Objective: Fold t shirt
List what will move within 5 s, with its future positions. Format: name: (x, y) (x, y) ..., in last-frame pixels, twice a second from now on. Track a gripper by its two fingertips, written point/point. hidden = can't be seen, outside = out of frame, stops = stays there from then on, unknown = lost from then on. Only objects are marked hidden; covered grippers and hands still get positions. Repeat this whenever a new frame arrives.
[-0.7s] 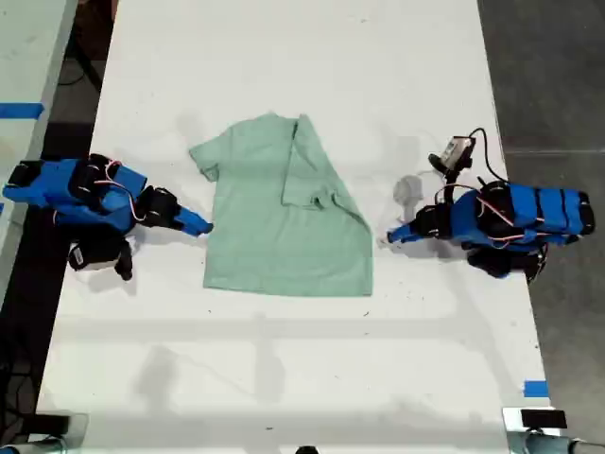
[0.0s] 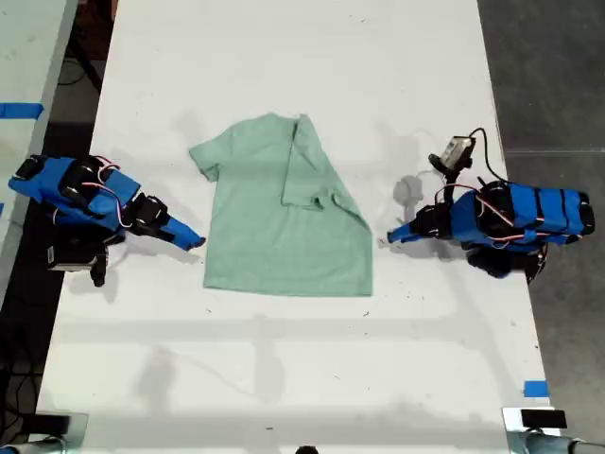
robot's left gripper: (193, 247)/(198, 245) (194, 231)/(210, 221) (198, 196)/(203, 190) (192, 138)/(214, 134) (194, 145)/(214, 142) (198, 145)/(199, 145) (265, 151)/(268, 151) (267, 153)/(279, 155) (180, 103)/(180, 102) (199, 177)/(201, 175) (203, 204)/(205, 202)

